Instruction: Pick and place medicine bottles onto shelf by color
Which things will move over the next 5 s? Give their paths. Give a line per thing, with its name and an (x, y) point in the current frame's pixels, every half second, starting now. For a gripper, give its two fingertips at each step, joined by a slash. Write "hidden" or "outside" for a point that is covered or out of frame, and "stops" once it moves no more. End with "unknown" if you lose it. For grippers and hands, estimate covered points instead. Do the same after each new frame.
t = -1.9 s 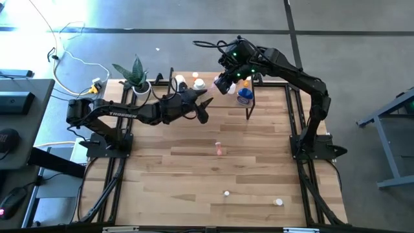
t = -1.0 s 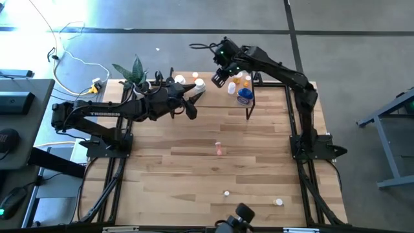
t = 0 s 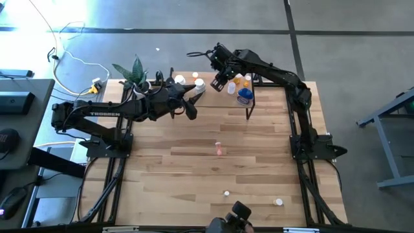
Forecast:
robot's left gripper: (196, 86)/(202, 93) (195, 88)/(201, 96) (192, 99)/(198, 106) (190, 106)/(195, 114) (180, 106)/(185, 114) (178, 111)/(182, 120) stops
robot's right gripper: (219, 80)/(222, 76) (218, 81)/(224, 74) (220, 80)/(226, 74) (226, 88)/(232, 81) (229, 117)/(234, 109) (235, 138)/(240, 129) (256, 157)/(262, 149) (270, 175)/(277, 168) (274, 188)/(281, 183) (276, 199)/(284, 194) (276, 204)/(284, 199)

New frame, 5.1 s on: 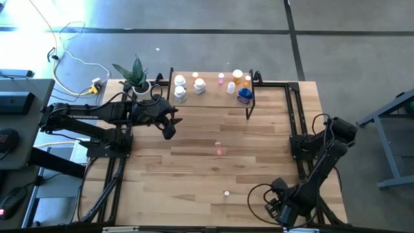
small yellow bottle: hidden hidden hidden hidden hidden (210, 127) (215, 103) (219, 86) hidden hidden hidden
robot's left gripper: (178, 111)/(182, 119) (178, 111)/(182, 119) (178, 110)/(182, 118) (179, 111)/(182, 119) (178, 115)/(180, 124) (178, 115)/(180, 124) (179, 115)/(181, 123) (188, 95)/(192, 103) (192, 84)/(197, 92) (191, 78)/(196, 86) (189, 83)/(194, 90)
robot's right gripper: (276, 204)/(284, 199) (277, 203)/(282, 199) (273, 206)/(278, 203) (251, 194)/(255, 192) (228, 166)/(231, 164) (215, 134)/(218, 132) (219, 99)/(222, 97) (224, 87)/(226, 84) (223, 76)/(226, 73) (226, 85)/(227, 81) (229, 95)/(230, 91)

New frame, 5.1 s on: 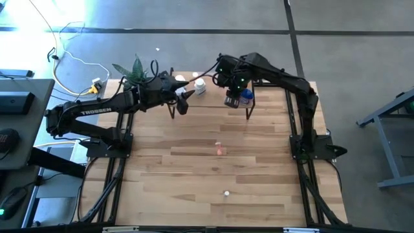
robot's left gripper: (189, 83)/(194, 91) (189, 84)/(194, 92) (189, 85)/(194, 92) (188, 87)/(193, 94) (187, 88)/(192, 96) (185, 94)/(190, 101) (183, 111)/(186, 119) (173, 130)/(174, 139) (170, 140)/(169, 150) stops
robot's right gripper: (230, 97)/(231, 93) (232, 97)/(233, 93) (231, 98)/(233, 93) (230, 97)/(232, 91) (229, 96)/(231, 90) (224, 86)/(227, 79) (219, 99)/(223, 93) (216, 122)/(220, 115) (221, 152)/(225, 143) (224, 182)/(228, 171) (228, 199)/(228, 187)

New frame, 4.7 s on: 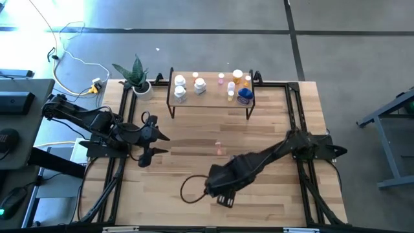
robot's left gripper: (170, 141)/(168, 151) (170, 141)/(168, 151) (170, 141)/(168, 151) (170, 141)/(168, 151) (170, 141)/(168, 151) (170, 141)/(168, 151) (171, 134)/(171, 144) (172, 122)/(173, 132) (174, 105)/(177, 114) (178, 93)/(181, 101) (189, 94)/(193, 102)
robot's right gripper: (225, 189)/(229, 178) (228, 202)/(227, 189) (227, 200)/(225, 189) (229, 199)/(227, 188) (228, 196)/(227, 191) (226, 194)/(226, 191) (218, 181)/(219, 178) (213, 159)/(213, 156) (210, 131)/(211, 128) (208, 112)/(209, 109) (206, 100)/(206, 97)

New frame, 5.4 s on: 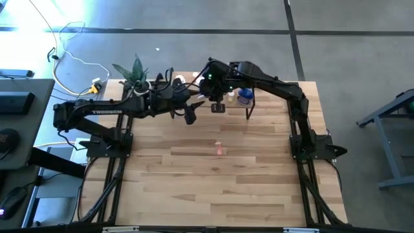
robot's right gripper: (207, 97)/(206, 94) (207, 97)/(206, 94) (207, 98)/(206, 95) (207, 99)/(206, 96) (206, 99)/(206, 96) (206, 99)/(206, 96) (206, 99)/(206, 96) (206, 100)/(206, 95) (208, 98)/(208, 89) (216, 83)/(217, 73) (222, 74)/(224, 64)

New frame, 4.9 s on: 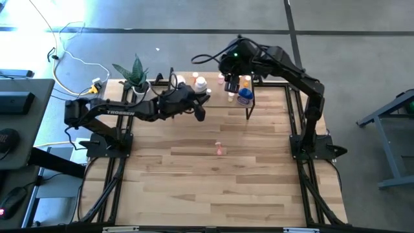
small white-capped vial: (208, 93) (206, 99) (203, 100) (200, 100) (201, 99) stops
robot's left gripper: (208, 94)/(209, 96) (205, 99)/(206, 101) (199, 95)/(201, 96) (197, 98)/(199, 100) (201, 99)/(203, 101) (205, 98)/(207, 100) (204, 97)/(206, 99) (201, 95)/(206, 99) (201, 97)/(207, 101) (196, 98)/(201, 102) (183, 98)/(188, 104)

